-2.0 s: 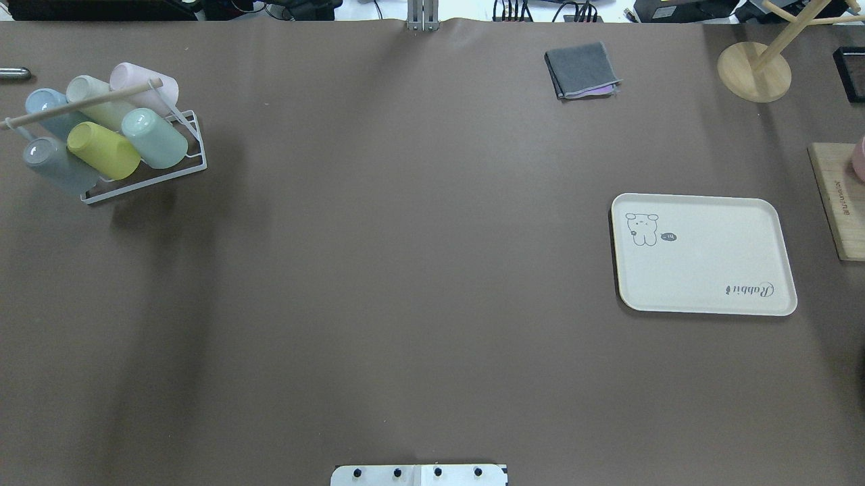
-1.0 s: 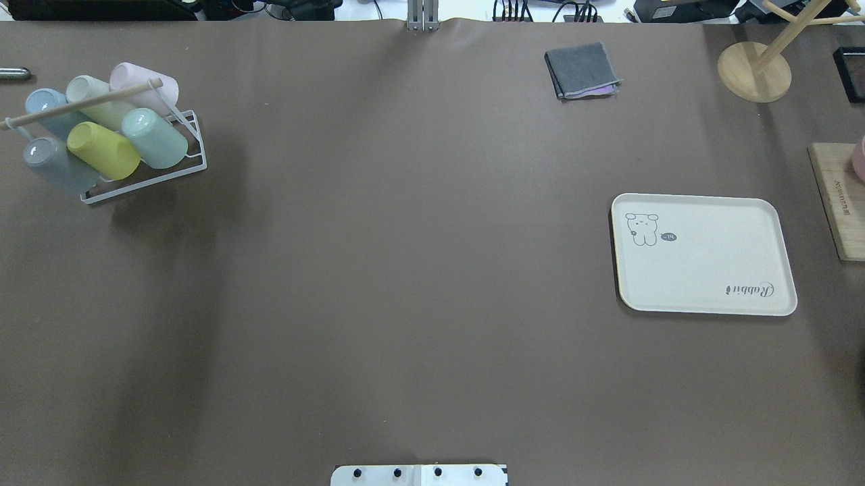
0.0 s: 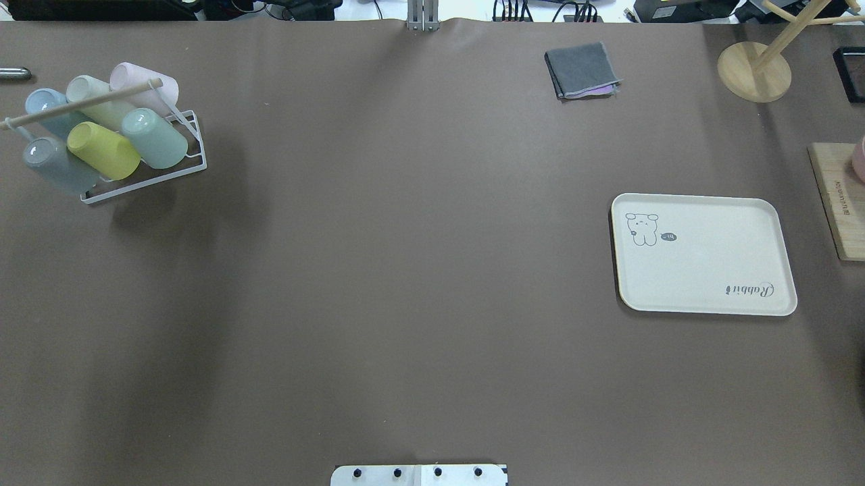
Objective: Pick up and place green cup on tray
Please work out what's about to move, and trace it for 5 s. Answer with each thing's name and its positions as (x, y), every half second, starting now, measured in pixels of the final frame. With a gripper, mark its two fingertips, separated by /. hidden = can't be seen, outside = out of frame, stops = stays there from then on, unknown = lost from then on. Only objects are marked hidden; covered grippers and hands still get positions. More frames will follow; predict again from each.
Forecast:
white rabbit tray: (704, 254) (704, 254) (704, 254) (704, 254) (704, 254) (704, 255) (704, 258) (699, 262) (642, 230) (567, 205) (496, 228)
robot's left gripper: outside outside outside outside outside outside outside outside/(27, 84) (15, 17)/(39, 85) (74, 48)/(67, 108) (140, 78)/(107, 123)
robot's right gripper: outside outside (820, 213)/outside (776, 233)/(825, 236) (767, 239)/(812, 241) (767, 241)/(801, 242) (775, 245)/(784, 246) (767, 250)/(769, 250) (718, 212)/(720, 212) (642, 183)/(644, 183) (547, 203)/(549, 203)

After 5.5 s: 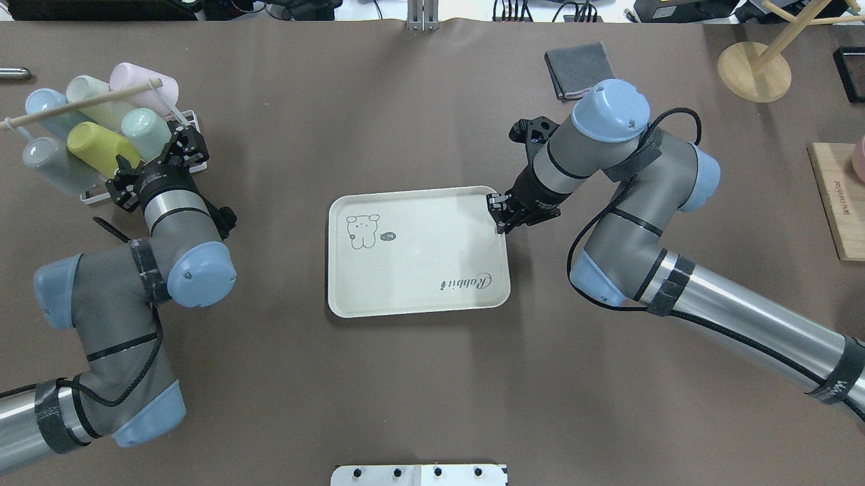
robot's left gripper: (170, 126)/(124, 157) (170, 134)/(120, 159) (175, 136)/(124, 159) (179, 138)/(130, 158) (178, 133)/(129, 153) (183, 130)/(135, 150) (184, 129)/(137, 149) (184, 128)/(139, 146) (177, 128)/(144, 142) (178, 124)/(144, 137) (176, 120)/(141, 132)
robot's right gripper: (499, 231)/(501, 231) (493, 239)/(495, 239) (492, 242)/(494, 243) (488, 243)/(501, 245) (517, 214)/(548, 221) (610, 192)/(643, 198) (715, 177)/(752, 176) (856, 192)/outside outside outside outside

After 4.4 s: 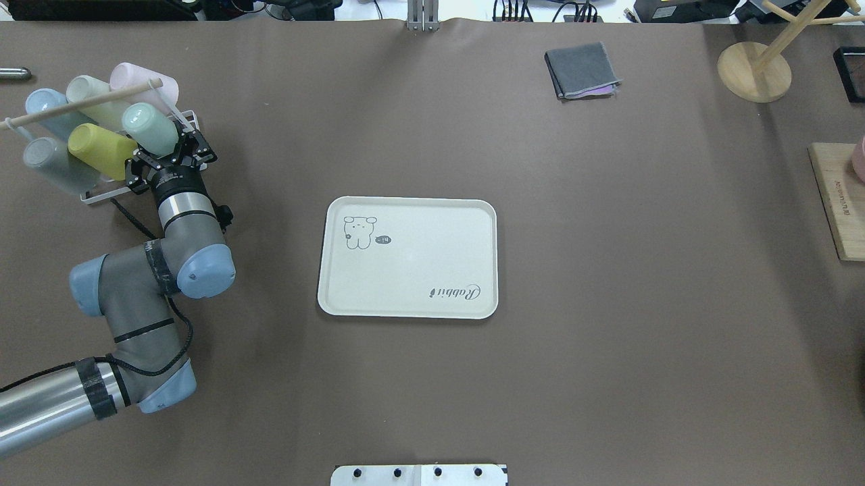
mint green cup: (151, 131) (151, 124) (142, 121) (136, 112) (123, 99) (114, 77) (124, 63) (157, 58) (209, 64) (271, 68) (324, 92)
robot's left gripper: (178, 125)/(144, 139) (178, 120)/(143, 132) (172, 118)/(136, 129) (168, 109)/(131, 120) (154, 100)/(114, 111) (148, 77)/(108, 88) (164, 60)/(125, 72) (195, 50)/(162, 69) (244, 58)/(222, 82) (304, 55)/(291, 87) (338, 69)/(341, 108)

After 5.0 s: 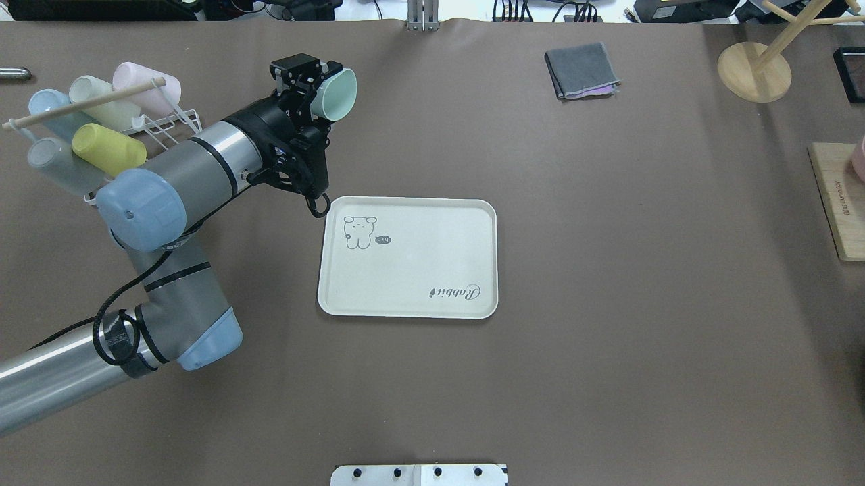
mint green cup: (322, 90) (363, 131) (407, 173) (422, 202) (423, 218) (420, 228) (420, 235) (423, 240) (421, 240) (411, 244) (401, 247)
robot's left gripper: (336, 68)/(339, 107) (366, 106)/(382, 144) (409, 158)/(431, 188) (424, 186)/(444, 216) (426, 205)/(443, 236) (420, 212)/(436, 243) (423, 219)/(438, 250) (424, 222)/(439, 253) (423, 222)/(438, 254) (410, 218)/(430, 262) (401, 219)/(421, 263)

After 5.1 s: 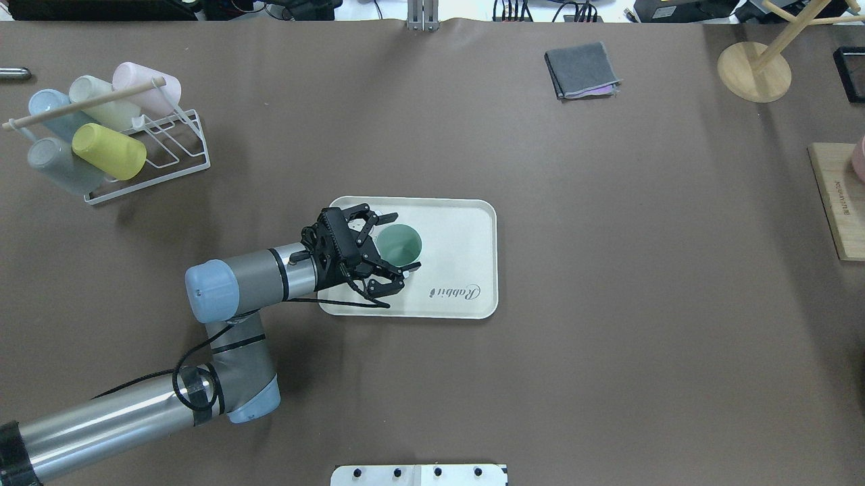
robot's left gripper: (399, 219)/(419, 264) (403, 208)/(426, 255) (370, 158)/(399, 202) (282, 102)/(318, 145) (177, 33)/(225, 81) (74, 16)/(134, 54) outside/(9, 92) outside outside outside outside

